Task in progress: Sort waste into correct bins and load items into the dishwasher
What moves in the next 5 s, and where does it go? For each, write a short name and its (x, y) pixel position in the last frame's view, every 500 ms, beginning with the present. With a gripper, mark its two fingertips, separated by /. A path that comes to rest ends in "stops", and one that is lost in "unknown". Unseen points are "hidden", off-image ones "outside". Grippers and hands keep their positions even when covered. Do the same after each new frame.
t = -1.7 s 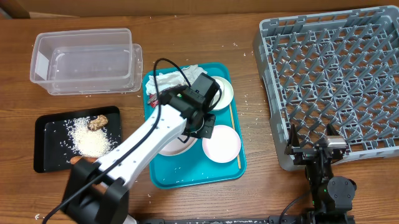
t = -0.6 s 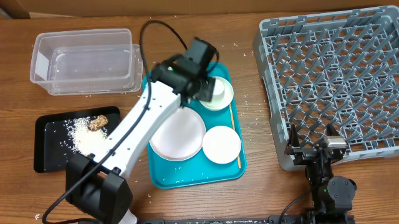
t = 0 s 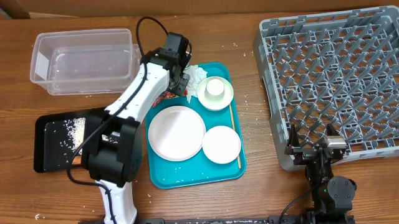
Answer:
red snack wrapper: (167, 95) (167, 98) (166, 103) (153, 110) (110, 125) (89, 137) (76, 144) (74, 143) stops
robot's left gripper: (165, 81)/(180, 87) (172, 84)/(178, 87) (177, 93)/(177, 93) (150, 87)/(150, 87) (85, 104)/(85, 104) (62, 137)/(65, 128) (62, 129)/(71, 109) (137, 57)/(166, 52) (153, 68)/(179, 68) (160, 80)/(176, 80) (167, 85)/(167, 85)

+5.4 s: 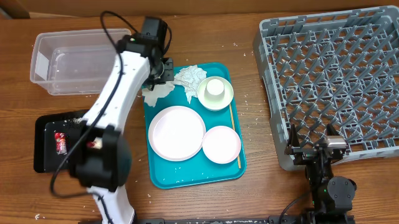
red snack wrapper: (73, 142) (73, 142) (73, 142) (74, 144) (75, 146) (72, 149) stops
crumpled white napkin: (158, 91) (108, 103) (83, 130) (81, 132) (81, 133) (81, 133) (80, 133) (80, 133) (80, 133) (80, 133) hidden
crumpled white napkin: (189, 81) (189, 81) (189, 81) (189, 81) (189, 81) (189, 81) (189, 81) (189, 81) (187, 82) (172, 91) (133, 108)
robot's left gripper: (160, 79)/(160, 79) (92, 87)/(92, 87) (74, 118)/(75, 118) (73, 132)/(82, 119) (99, 87)/(113, 76) (169, 58)/(192, 59) (173, 73)/(193, 75) (171, 80)/(190, 82) (180, 84)/(180, 84) (165, 68)/(165, 68) (115, 100)/(116, 100)

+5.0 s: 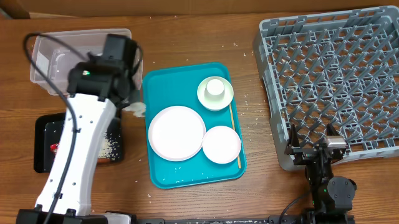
crumpled white napkin: (133, 108) (102, 123) (102, 143) (105, 147) stops
robot's left gripper: (115, 100)/(116, 100) (84, 122)/(84, 122) (86, 129)/(92, 125) (94, 129)/(100, 124) (121, 138)/(121, 138) (115, 146)/(115, 146) (117, 150)/(117, 150) (111, 155)/(111, 155) (105, 147)/(105, 147) (104, 141)/(104, 141) (113, 140)/(113, 140)

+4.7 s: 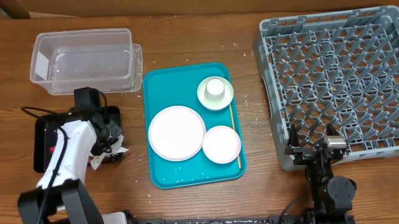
robot's left gripper: (110, 141)/(110, 141) (117, 144)/(117, 144) (115, 148)/(115, 148) (110, 141)/(110, 141) (94, 123)/(103, 116) (90, 125)/(115, 103) (63, 136)/(77, 105) stops
robot's right gripper: (293, 125)/(327, 124) (293, 125)/(327, 124) (293, 125)/(327, 124) (293, 125)/(327, 124) (293, 125)/(327, 124) (293, 125)/(327, 124) (293, 125)/(327, 124) (278, 134)/(311, 117) (277, 154)/(309, 126) (274, 94)/(302, 72) (217, 72)/(241, 61)

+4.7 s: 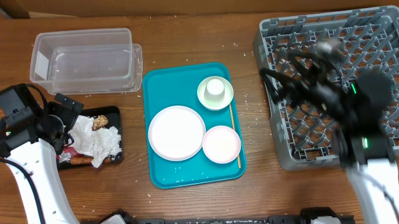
small white cup: (214, 88) hidden hidden hidden hidden hidden (329, 43) (393, 65) (388, 79) stops
robot's right gripper: (257, 68)/(282, 52) (208, 79)/(232, 70) (202, 86)/(227, 78) (203, 89)/(227, 85) (208, 89)/(225, 87) (216, 63)/(235, 62) (361, 19)/(381, 30) outside outside outside outside

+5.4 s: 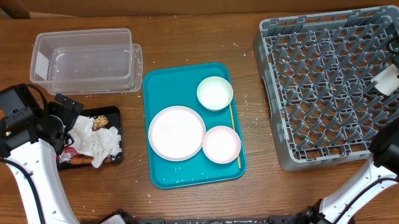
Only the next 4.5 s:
robot's right gripper: outside outside outside outside outside outside (397, 83)/(397, 83) outside outside outside

